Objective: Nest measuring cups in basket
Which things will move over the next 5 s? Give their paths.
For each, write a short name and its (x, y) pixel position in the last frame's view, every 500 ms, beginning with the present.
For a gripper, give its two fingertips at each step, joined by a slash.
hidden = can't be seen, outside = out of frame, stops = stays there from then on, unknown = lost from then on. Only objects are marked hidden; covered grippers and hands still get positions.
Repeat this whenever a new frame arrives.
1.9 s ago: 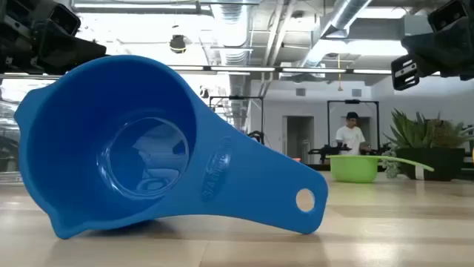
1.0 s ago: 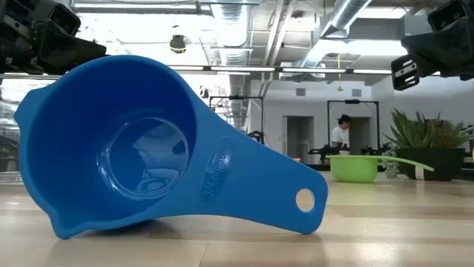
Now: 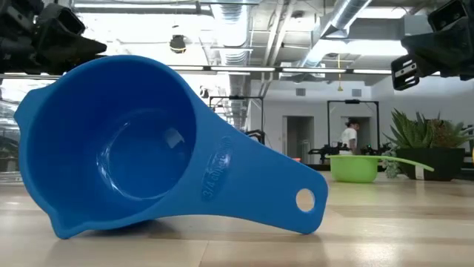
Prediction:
robot's left gripper: (115, 59)/(105, 48) (128, 67)/(124, 55) (132, 50)/(130, 38) (136, 49)/(136, 37) (146, 25)/(144, 12) outside outside outside outside outside outside
robot's right gripper: (406, 45)/(402, 47) (407, 44)/(402, 47) (406, 44)/(402, 47) (403, 44)/(398, 46) (399, 21)/(395, 25) outside outside outside outside outside outside

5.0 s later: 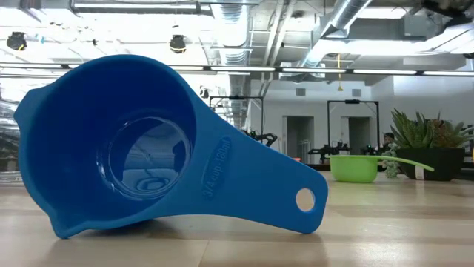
robot's left gripper: outside outside outside outside outside outside outside outside outside (171, 3)/outside outside

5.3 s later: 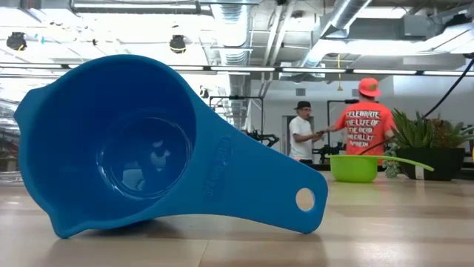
red measuring cup: hidden hidden (113, 10) (78, 66) hidden hidden (33, 154) stops
robot's left gripper: outside outside outside outside outside outside outside outside outside (183, 16)/outside outside
robot's right gripper: outside outside (93, 1)/(94, 2) (92, 89)/(93, 89) (102, 111)/(105, 111) (83, 102)/(95, 106) outside outside outside/(423, 2) (467, 33)/(467, 35) outside

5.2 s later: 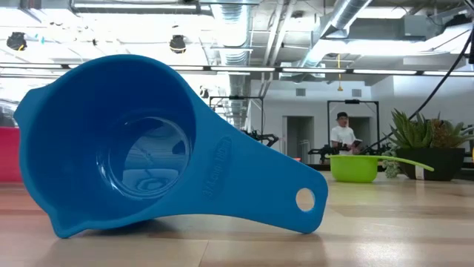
blue measuring cup: (148, 151) (148, 151) (148, 151) (246, 155) (283, 157) (286, 157) (286, 157) (286, 157) (292, 154) (298, 151) (302, 148)
robot's left gripper: (191, 9)/outside (146, 42)/(133, 26) (132, 53)/(118, 40) (140, 79)/(133, 76) (147, 81)/(143, 79) (152, 81)/(150, 78) (160, 80)/(156, 76) (187, 73)/(187, 72) (218, 63)/(216, 55) (188, 69)/(170, 37) outside

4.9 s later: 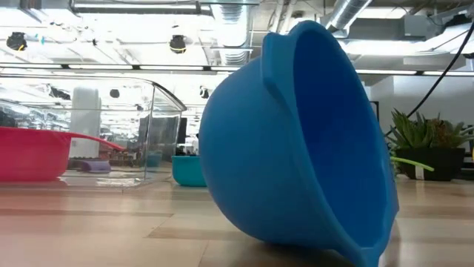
blue measuring cup: (302, 148) (302, 148) (302, 148) (302, 148) (296, 150) (266, 158) (236, 166) (236, 166) (236, 166) (236, 166) (209, 111)
robot's left gripper: outside outside outside outside outside outside outside outside (216, 92)/(172, 81) (219, 130)/(161, 140) (210, 168)/(181, 179)
robot's right gripper: outside outside outside outside/(457, 13) (455, 9)/(441, 17) (234, 32)/(233, 33) (309, 4)/(309, 5) outside outside outside outside

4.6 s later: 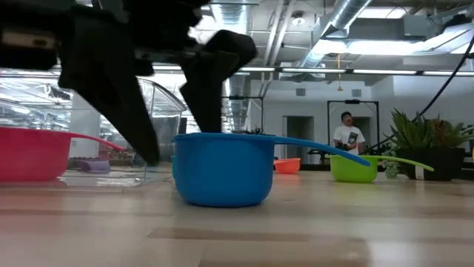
blue measuring cup: (236, 166) (202, 98) (169, 29) (129, 25) (86, 63) (43, 102) (33, 125) (31, 143) stops
robot's left gripper: (218, 150)/(160, 165) (193, 168)/(185, 171) outside (37, 24)/(36, 24) outside outside (7, 110)/outside outside outside outside outside
robot's right gripper: outside outside outside outside outside outside outside (369, 11)/(369, 12) outside outside outside

